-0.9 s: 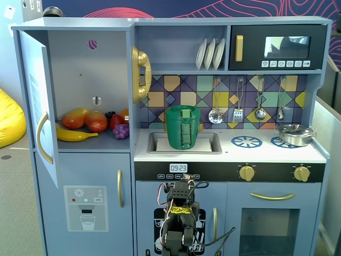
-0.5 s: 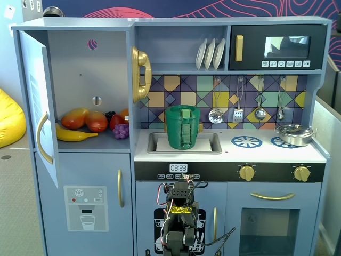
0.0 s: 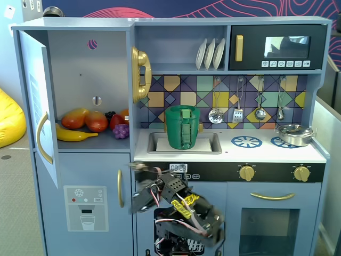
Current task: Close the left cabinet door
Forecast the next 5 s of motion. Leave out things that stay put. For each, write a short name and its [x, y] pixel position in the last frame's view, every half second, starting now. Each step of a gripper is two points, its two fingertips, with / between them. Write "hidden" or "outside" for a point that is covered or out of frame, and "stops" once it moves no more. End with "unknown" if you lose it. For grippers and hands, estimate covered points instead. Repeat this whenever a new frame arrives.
blue cabinet door with gold handle: [39, 102] [39, 102] [39, 102] [39, 102] [42, 102] [59, 98] [73, 92] [77, 90] stops
black robot gripper: [132, 205]/[130, 213] [67, 207]/[65, 216] [20, 203]/[18, 212] [5, 189]/[3, 197] [9, 182]/[6, 191] [42, 163]/[39, 172] [81, 142]/[77, 149] [105, 143]/[100, 150] [148, 177]/[146, 184] [178, 201]/[178, 208] [180, 202]/[180, 209]

